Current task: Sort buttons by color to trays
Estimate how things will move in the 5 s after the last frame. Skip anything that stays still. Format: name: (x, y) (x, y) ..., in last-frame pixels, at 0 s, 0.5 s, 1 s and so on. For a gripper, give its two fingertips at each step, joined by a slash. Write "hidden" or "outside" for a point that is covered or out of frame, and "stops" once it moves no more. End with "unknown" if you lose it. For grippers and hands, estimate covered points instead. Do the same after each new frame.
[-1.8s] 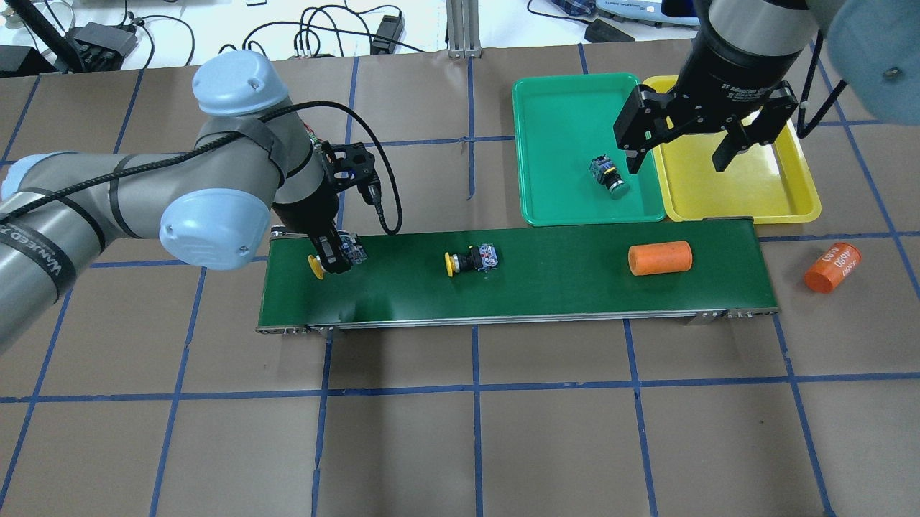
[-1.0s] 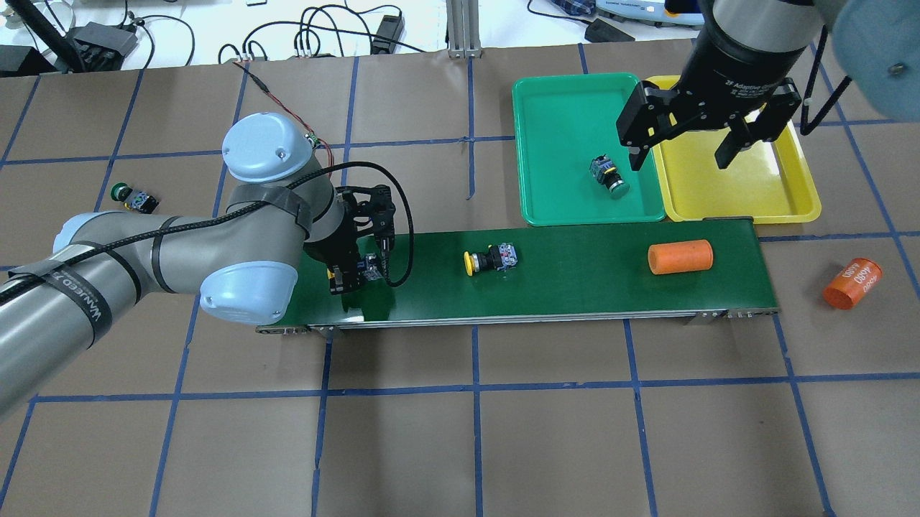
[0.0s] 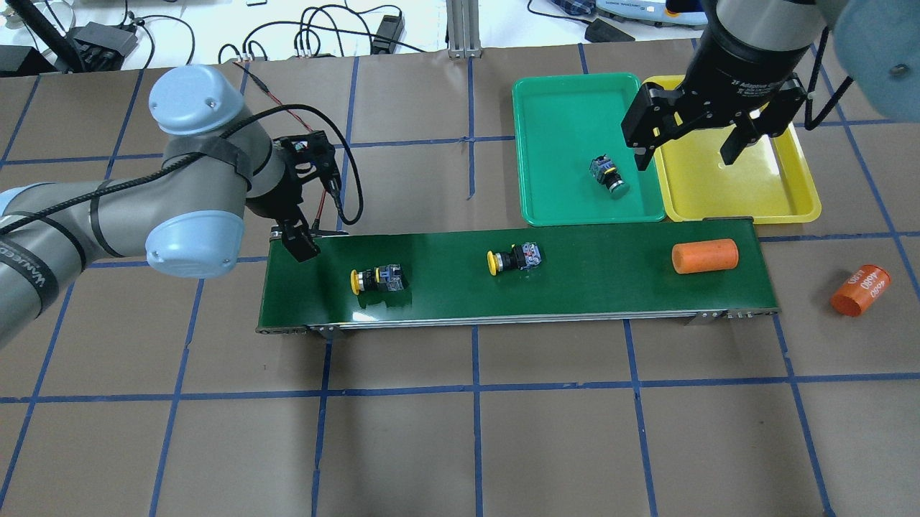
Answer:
yellow push button: (377, 280) (390, 280) (402, 279) (414, 278) (427, 277) (440, 277) (452, 276) (465, 276) (477, 276) (489, 276) (501, 275)
yellow push button: (513, 258) (527, 258) (539, 258) (551, 257) (563, 257) (577, 256) (588, 256) (601, 255) (614, 254) (626, 254) (637, 253)
green push button: hidden hidden hidden (135, 198) (135, 198) (135, 198) (135, 198) (141, 194) (163, 188) (224, 208) (286, 237)
plain orange cylinder: (704, 256) (718, 255) (731, 255) (743, 254) (756, 252) (775, 254) (803, 251) (821, 249) (823, 255) hidden hidden
robot's left gripper: (297, 205)/(313, 251) (228, 168)/(245, 209) (181, 163)/(178, 207) (141, 159)/(131, 203) (133, 175)/(121, 216) (139, 181)/(126, 221) (143, 191)/(135, 218) (144, 194)/(139, 210) (170, 187)/(166, 204) (230, 209)/(230, 227) (305, 244)/(308, 263)
robot's right gripper: (642, 163)/(721, 158) (645, 163)/(724, 158) (646, 164)/(725, 159) (650, 163)/(729, 159) (647, 188)/(725, 184) (628, 220)/(695, 219) (622, 240)/(685, 237) (626, 262)/(676, 244) (665, 266)/(695, 232) (665, 269)/(678, 222) (669, 261)/(669, 214)

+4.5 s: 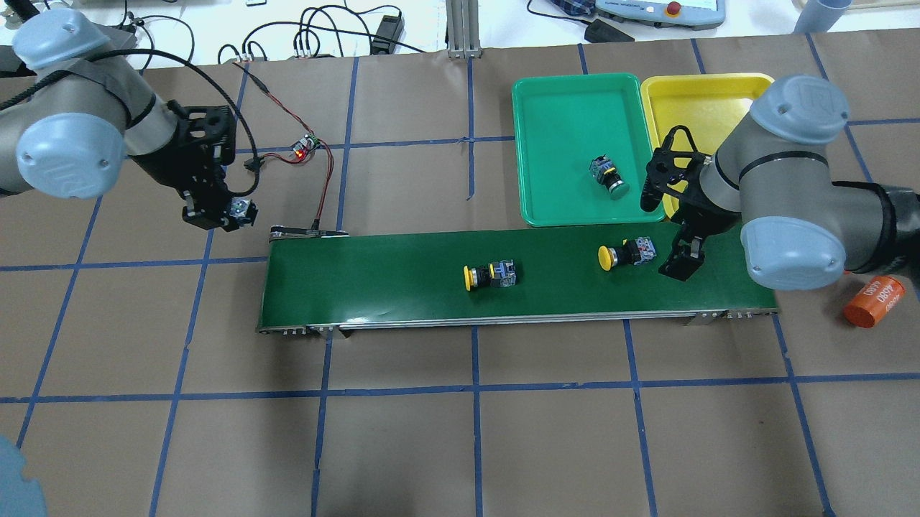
yellow push button: (490, 276) (502, 275) (513, 274) (524, 274) (536, 273) (548, 273) (560, 272) (572, 271) (584, 271) (595, 271) (606, 270)
yellow push button: (627, 254) (638, 252) (648, 249) (655, 232) (677, 200) (707, 181) (707, 196) (701, 201) hidden hidden hidden
green push button: (230, 210) (291, 239) (335, 261) (345, 266) (354, 269) (366, 270) (377, 269) (388, 269) (400, 269) (411, 268) (422, 268)
robot's left gripper: (238, 212)/(238, 230) (310, 247)/(313, 267) (340, 257)/(341, 277) (343, 253)/(346, 282) (336, 233)/(347, 281) (354, 209)/(376, 256) (333, 179)/(377, 210) (258, 182)/(320, 199) (221, 184)/(290, 189) (223, 171)/(292, 173) (223, 164)/(292, 167)
robot's right gripper: (665, 268)/(677, 222) (669, 260)/(668, 213) (664, 260)/(661, 218) (666, 250)/(664, 229) (685, 200)/(683, 179) (725, 190)/(725, 170) (733, 198)/(732, 166) (740, 221)/(737, 172) (698, 271)/(691, 220) (666, 285)/(660, 235) (655, 290)/(648, 240)

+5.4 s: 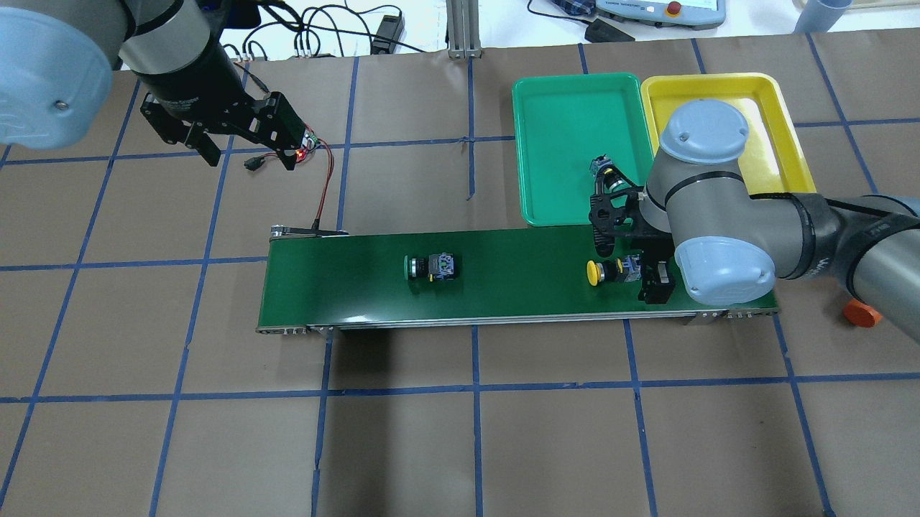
yellow push button: (614, 270) (645, 244) (675, 219) (712, 190) (746, 176) (752, 191) (750, 192) (749, 192) hidden hidden hidden
green push button: (430, 267) (442, 267) (454, 266) (466, 266) (478, 265) (490, 264) (502, 264) (514, 264) (527, 263) (539, 262) (551, 261)
robot's right gripper: (645, 294)/(638, 247) (642, 290)/(637, 251) (649, 266)/(648, 249) (715, 199)/(717, 181) (755, 183)/(755, 167) (768, 193)/(765, 161) (752, 195)/(746, 147) (698, 255)/(691, 206) (666, 279)/(659, 229) (657, 282)/(650, 232) (656, 282)/(649, 232)

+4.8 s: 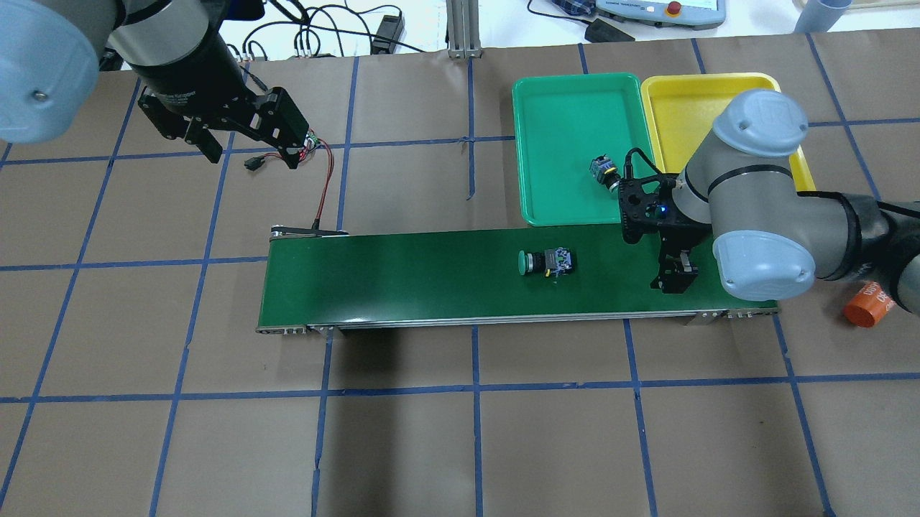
green push button: (546, 261) (558, 261) (570, 261) (582, 261) (594, 260) (605, 259) (616, 259) (627, 257) (639, 215) (639, 201) (634, 199)
robot's right gripper: (656, 282)/(649, 232) (656, 283)/(649, 233) (655, 283)/(649, 233) (651, 282)/(643, 232) (645, 283)/(637, 234) (644, 285)/(636, 236) (642, 286)/(635, 237) (641, 272)/(636, 243) (651, 233)/(648, 212) (657, 177)/(655, 157) (658, 180)/(655, 153)

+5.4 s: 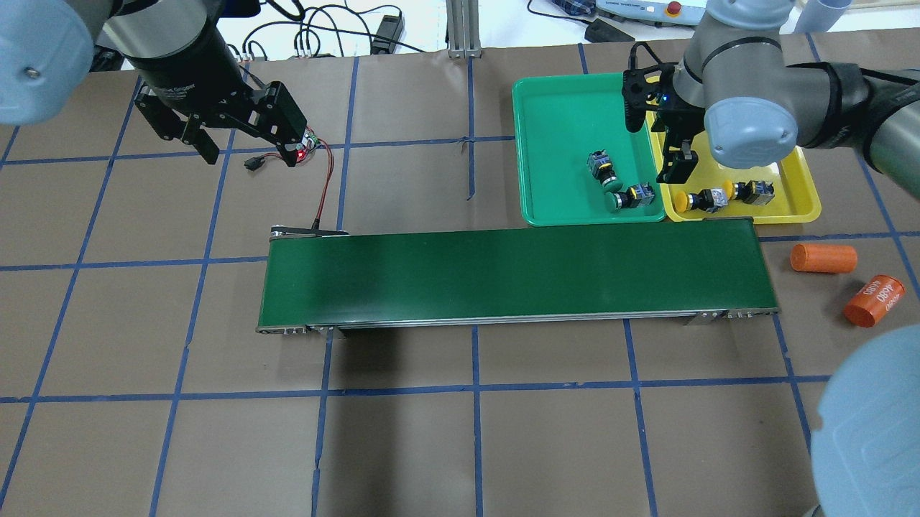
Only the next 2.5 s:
robot's right gripper: (663, 177)/(660, 130) (680, 149)/(688, 95) (662, 128)/(703, 80) (635, 141)/(700, 116) (632, 137)/(706, 123) (635, 135)/(713, 129)

